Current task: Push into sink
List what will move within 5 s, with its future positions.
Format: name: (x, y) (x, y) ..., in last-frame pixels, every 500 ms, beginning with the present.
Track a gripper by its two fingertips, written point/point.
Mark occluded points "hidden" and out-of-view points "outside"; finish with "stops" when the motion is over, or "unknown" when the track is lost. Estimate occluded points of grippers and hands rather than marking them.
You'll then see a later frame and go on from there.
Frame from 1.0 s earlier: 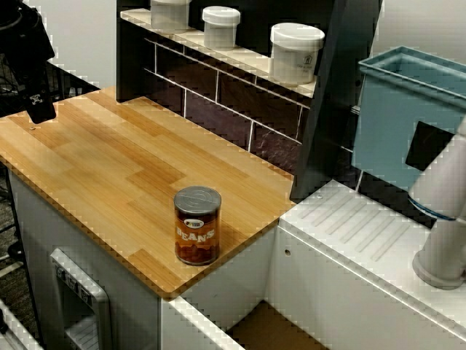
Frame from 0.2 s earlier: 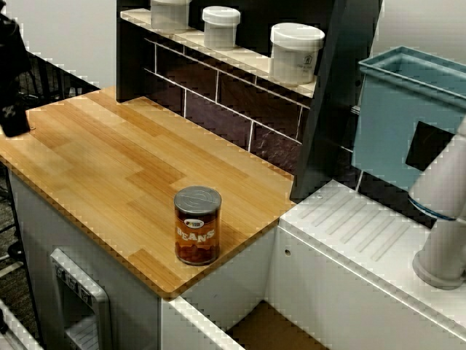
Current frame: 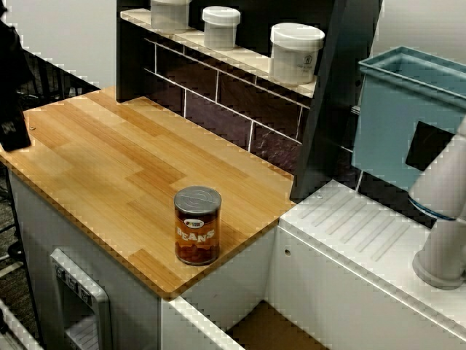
can of beans: (197, 225) (197, 225) (197, 225) (197, 225) (197, 225) (197, 225) (205, 225) (222, 226) (267, 300) (297, 335) (297, 337)
black robot gripper: (16, 149)/(20, 144) (60, 188)/(65, 183) (85, 211)/(90, 206) (104, 225)/(108, 220) (122, 242)/(126, 236) (150, 251)/(153, 245) (181, 246)/(183, 241) (199, 246)/(202, 241) (226, 268)/(228, 262) (230, 273)/(232, 266) (228, 271)/(229, 264)

